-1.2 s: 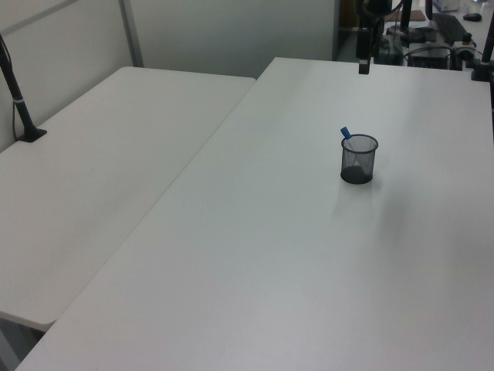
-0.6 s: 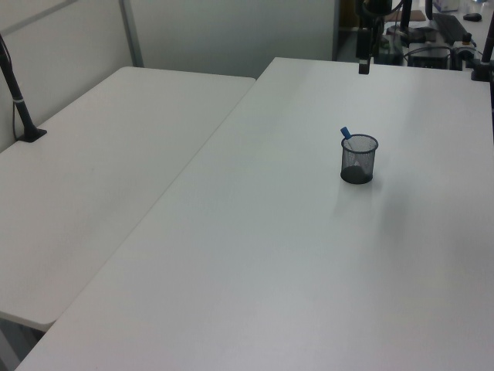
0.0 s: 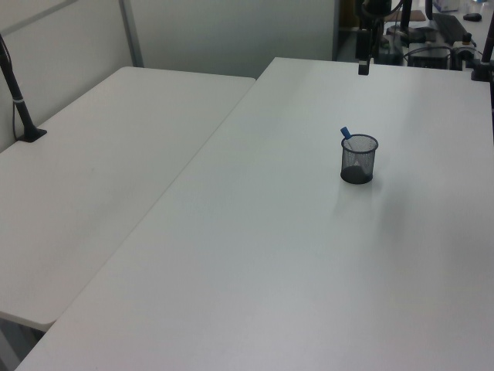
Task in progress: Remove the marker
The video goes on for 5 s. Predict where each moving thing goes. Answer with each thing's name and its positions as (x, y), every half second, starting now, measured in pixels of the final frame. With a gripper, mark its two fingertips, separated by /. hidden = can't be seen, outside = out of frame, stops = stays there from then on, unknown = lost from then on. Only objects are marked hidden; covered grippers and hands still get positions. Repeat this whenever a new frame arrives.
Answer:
blue and white marker: (356, 152) (356, 152) (356, 152) (356, 152) (356, 152) (356, 143) (352, 123) (351, 128) (355, 167) (350, 198) (343, 214)
gripper: (372, 58)/(363, 74) (362, 67)/(350, 82) (350, 104)/(340, 120) (349, 124)/(342, 134) (348, 131)/(343, 140) (345, 132)/(343, 135) (343, 97)/(341, 100) (339, 107)/(338, 111) (345, 153)/(344, 157) (336, 176)/(335, 180) (332, 160)/(326, 180)

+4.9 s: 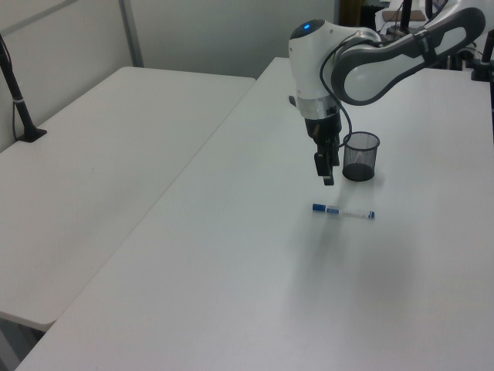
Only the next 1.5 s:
blue and white marker: (343, 212) (340, 227) (339, 235) (339, 238)
gripper: (334, 166)/(328, 183) (330, 112)/(320, 132) (353, 66)/(338, 82) (359, 67)/(346, 84)

